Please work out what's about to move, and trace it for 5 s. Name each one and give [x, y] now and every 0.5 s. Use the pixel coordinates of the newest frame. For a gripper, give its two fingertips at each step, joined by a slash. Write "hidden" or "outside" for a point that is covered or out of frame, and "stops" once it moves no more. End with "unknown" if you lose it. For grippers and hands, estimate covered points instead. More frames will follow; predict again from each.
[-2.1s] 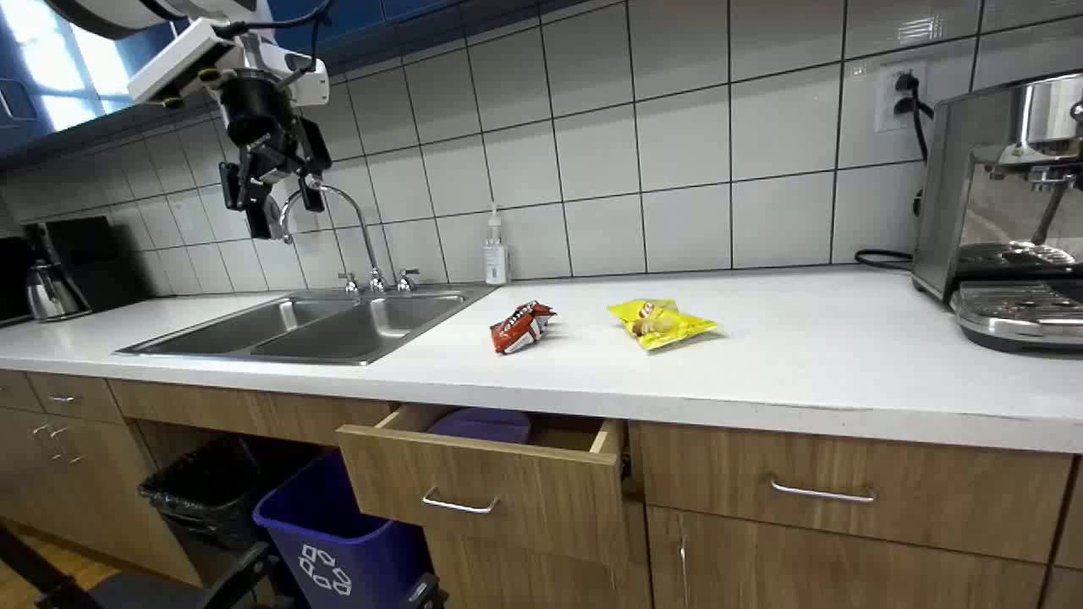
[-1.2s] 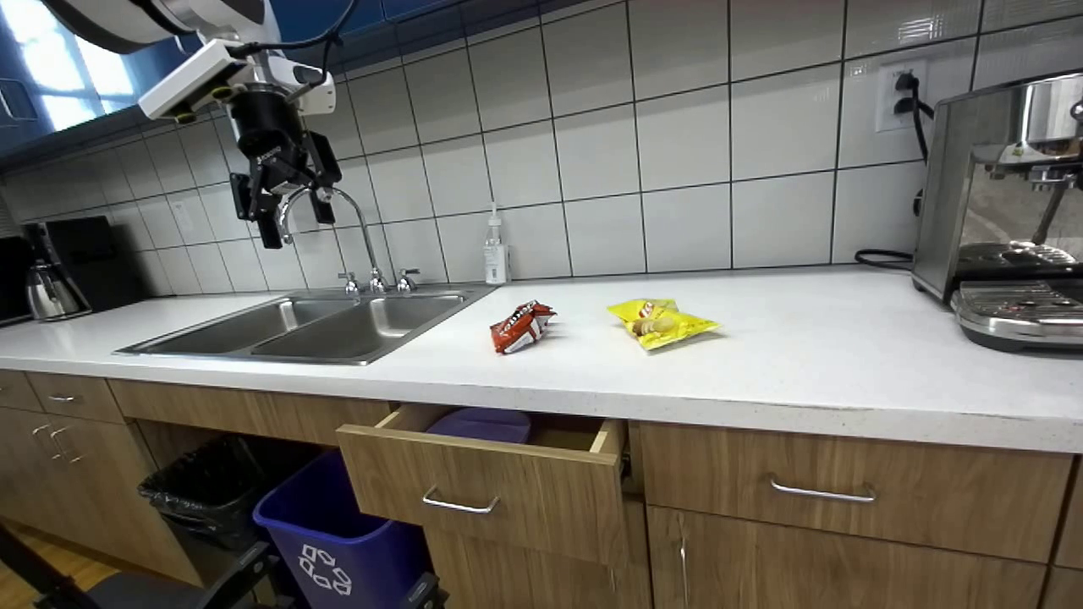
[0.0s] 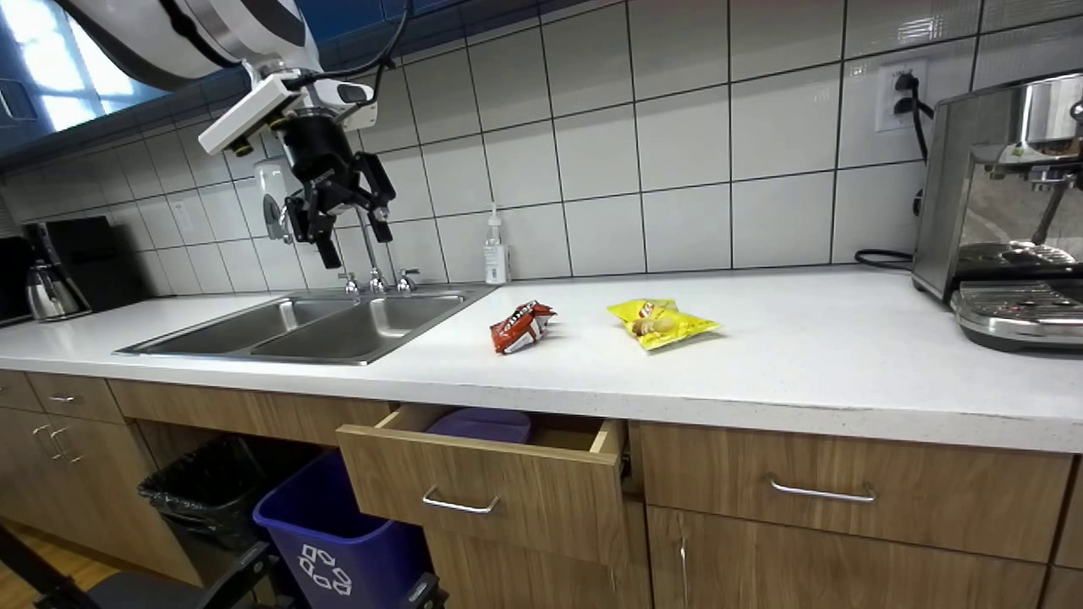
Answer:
gripper: [387, 242]/[337, 266] [406, 255]/[354, 279] [423, 270]/[368, 292] [429, 274]/[373, 295] [415, 283]/[362, 294] [412, 293]/[360, 294] [418, 310]/[366, 307] [429, 334]/[379, 330] [440, 357]/[390, 352] [457, 374]/[405, 371] [468, 390]/[417, 388]

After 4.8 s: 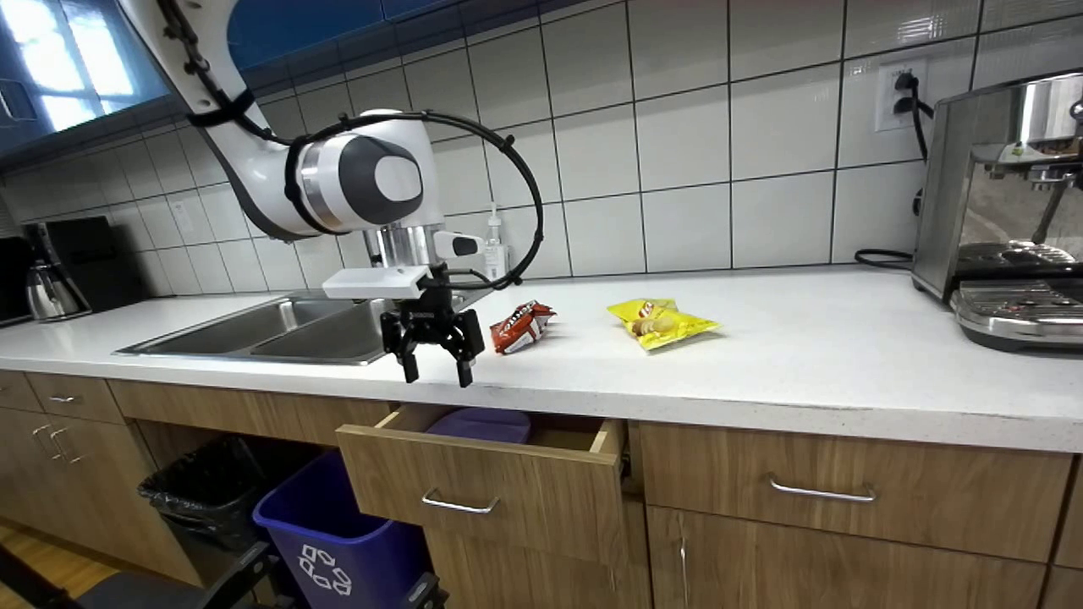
wooden drawer with metal handle: [486, 474] [486, 474] [486, 474] [486, 474] [486, 474] [483, 477] [479, 480] [476, 484] [466, 494] [458, 503] [450, 510]
purple plastic plate: [477, 431] [477, 431] [477, 431] [477, 431] [477, 431] [474, 435] [470, 440] [466, 445] [452, 458] [441, 470] [431, 481]
gripper: [466, 384]/[414, 381] [473, 397]/[422, 394] [479, 413]/[429, 409] [487, 429]/[436, 425] [492, 440]/[443, 435] [491, 443]/[442, 437] [488, 446]/[440, 440] [478, 458]/[429, 451] [464, 475]/[412, 467] [443, 500]/[390, 489] [433, 511]/[381, 498]

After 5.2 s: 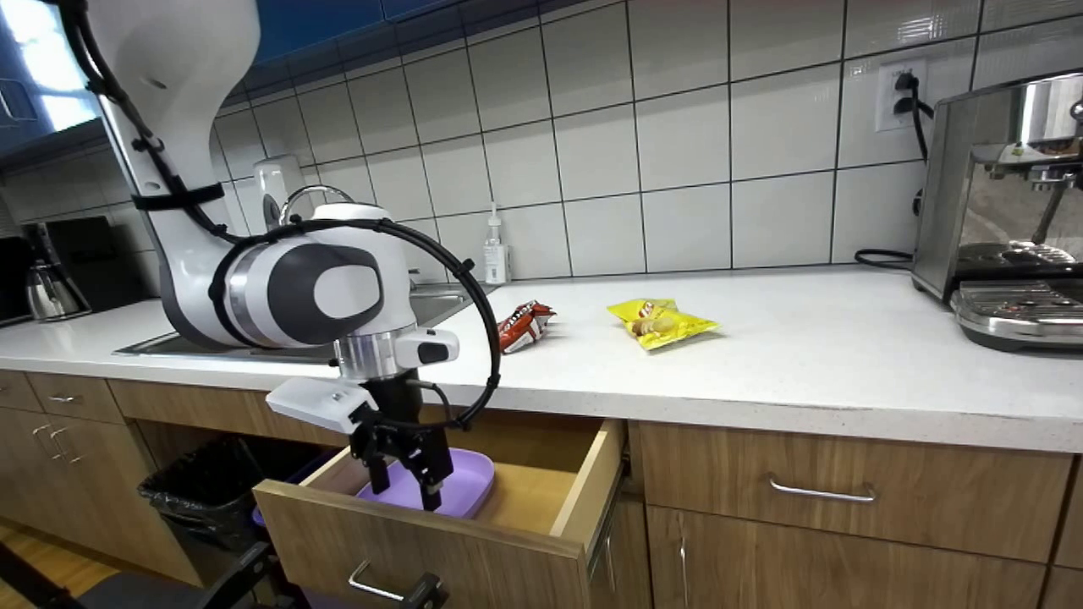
gripper: [432, 506]/[382, 491] [433, 461]/[386, 446] [424, 410]/[381, 396] [420, 380]/[379, 367] [443, 339]/[402, 329] [474, 309]/[433, 302] [504, 295]/[462, 290] [524, 289]/[483, 285] [539, 288]/[499, 285] [546, 293]/[508, 290] [548, 302]/[510, 299]

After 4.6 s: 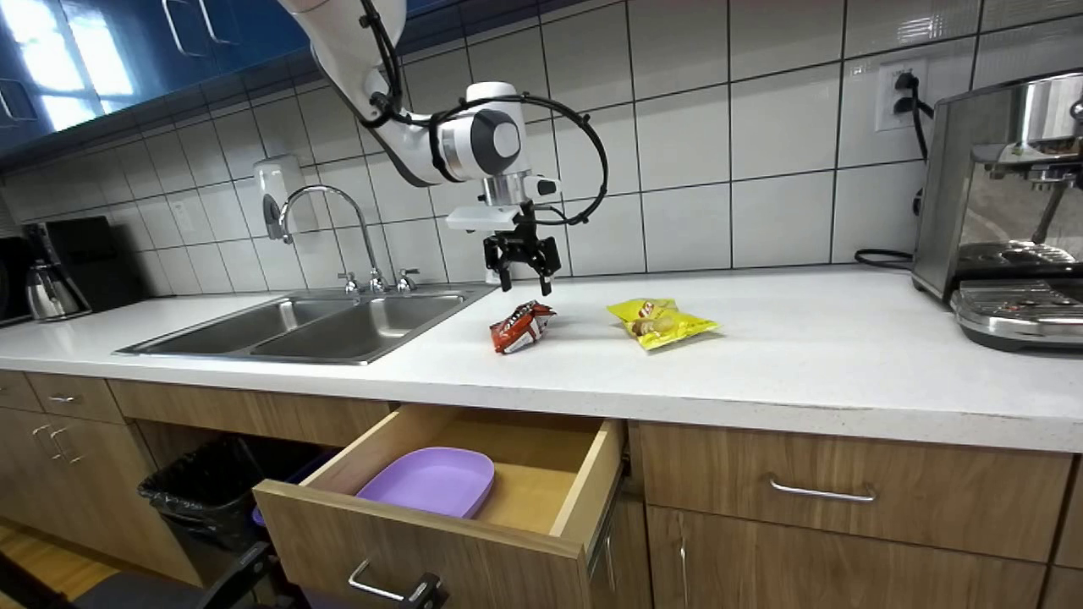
red Doritos bag: [521, 326] [521, 326] [518, 329] [514, 332] [501, 336] [491, 341] [483, 346] [477, 351] [471, 355] [466, 359] [464, 360]
gripper: [547, 294]/[509, 291] [547, 304]/[509, 301] [544, 313]/[506, 310] [541, 323]/[503, 320] [532, 329]/[493, 326] [518, 338]/[477, 334] [504, 348]/[461, 343] [488, 358]/[443, 353] [478, 363]/[433, 357] [465, 374]/[417, 369] [456, 376]/[407, 370]

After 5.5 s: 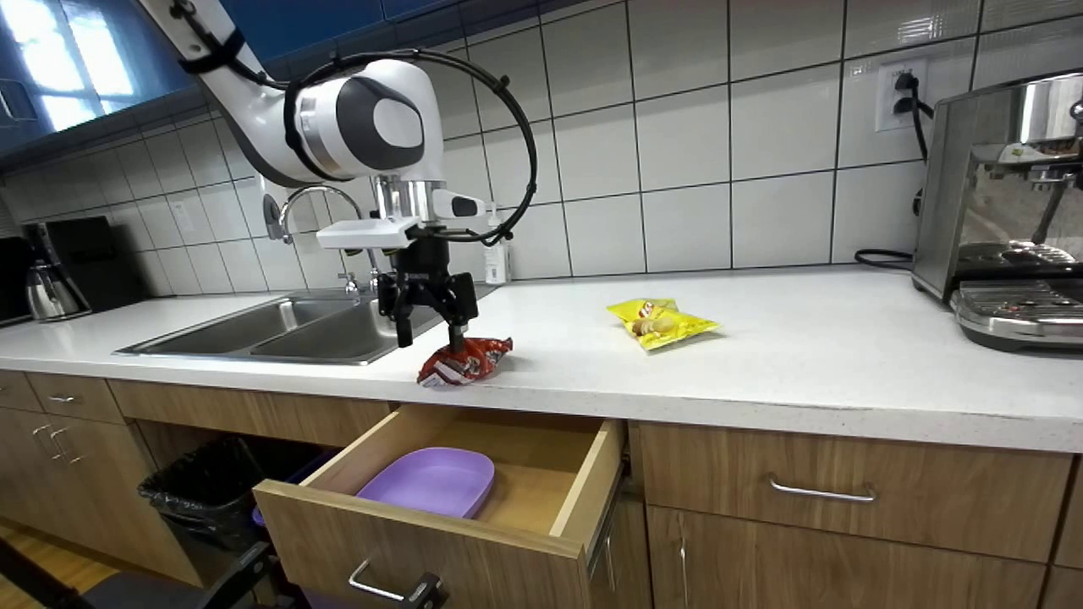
red Doritos bag: [464, 360] [464, 360] [464, 361] [464, 361] [463, 363] [455, 368] [447, 374] [453, 399] [470, 448] stops
gripper: [458, 352]/[408, 347] [465, 328]/[416, 325] [474, 320]/[427, 318] [480, 335]/[434, 332] [481, 347]/[436, 343] [476, 349]/[431, 346] [467, 358]/[420, 354] [453, 367]/[404, 363] [442, 368]/[392, 363] [439, 359]/[389, 355] [454, 345]/[405, 340]

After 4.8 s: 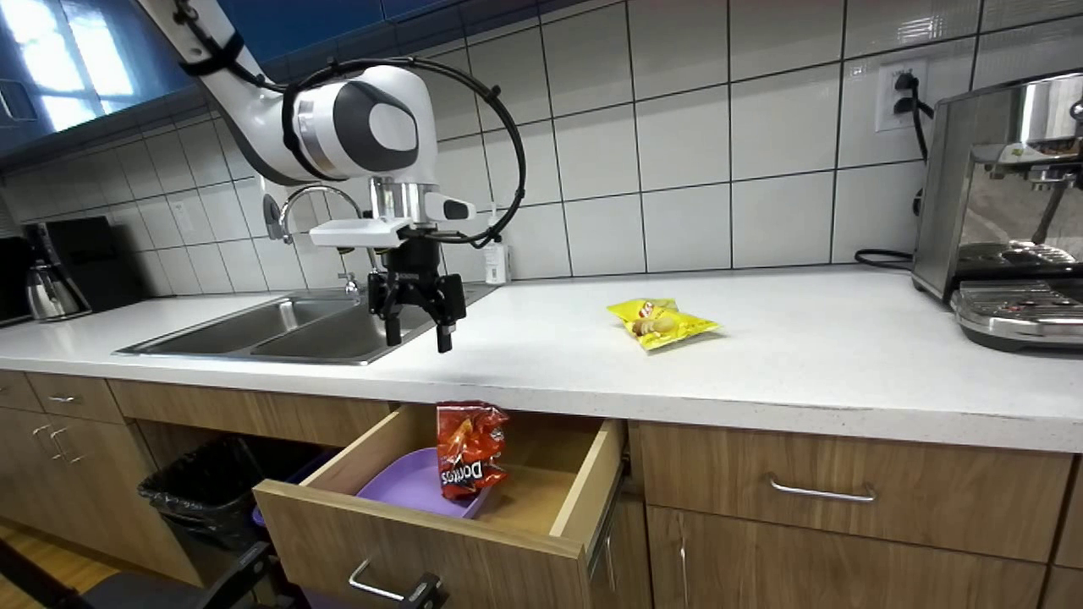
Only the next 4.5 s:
gripper: [445, 351]/[396, 346] [471, 337]/[423, 331] [509, 315]/[461, 309] [546, 292]/[499, 287] [581, 280]/[535, 275] [582, 282]/[536, 277] [582, 282]/[537, 278] [592, 279]/[547, 274] [612, 279]/[567, 274] [638, 274]/[592, 270]

